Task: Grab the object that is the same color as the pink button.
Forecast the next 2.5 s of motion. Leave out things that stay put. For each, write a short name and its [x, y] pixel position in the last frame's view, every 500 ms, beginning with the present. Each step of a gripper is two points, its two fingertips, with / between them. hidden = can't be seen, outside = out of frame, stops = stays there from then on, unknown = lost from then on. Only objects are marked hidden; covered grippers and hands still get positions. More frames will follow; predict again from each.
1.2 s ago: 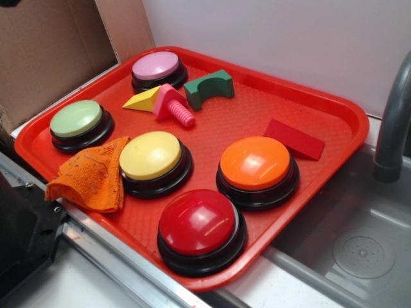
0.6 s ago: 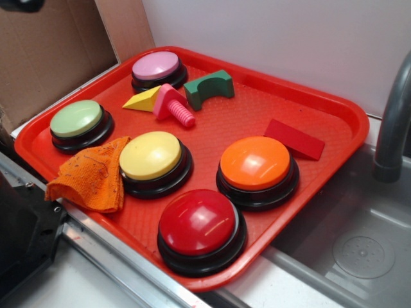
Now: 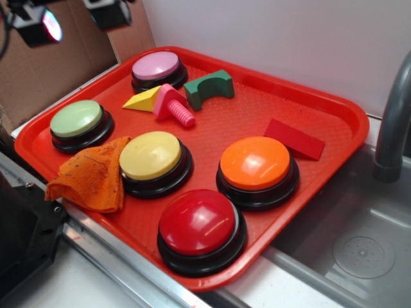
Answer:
pink toy bolt: [173, 105] [173, 105] [174, 104] [177, 101] [171, 96] [164, 92]
robot's right gripper: [65, 45]/[119, 31] [133, 87]/[182, 70] [158, 108]/[201, 94] [163, 115]/[203, 101] [170, 118]/[192, 111] [160, 94]/[185, 90]

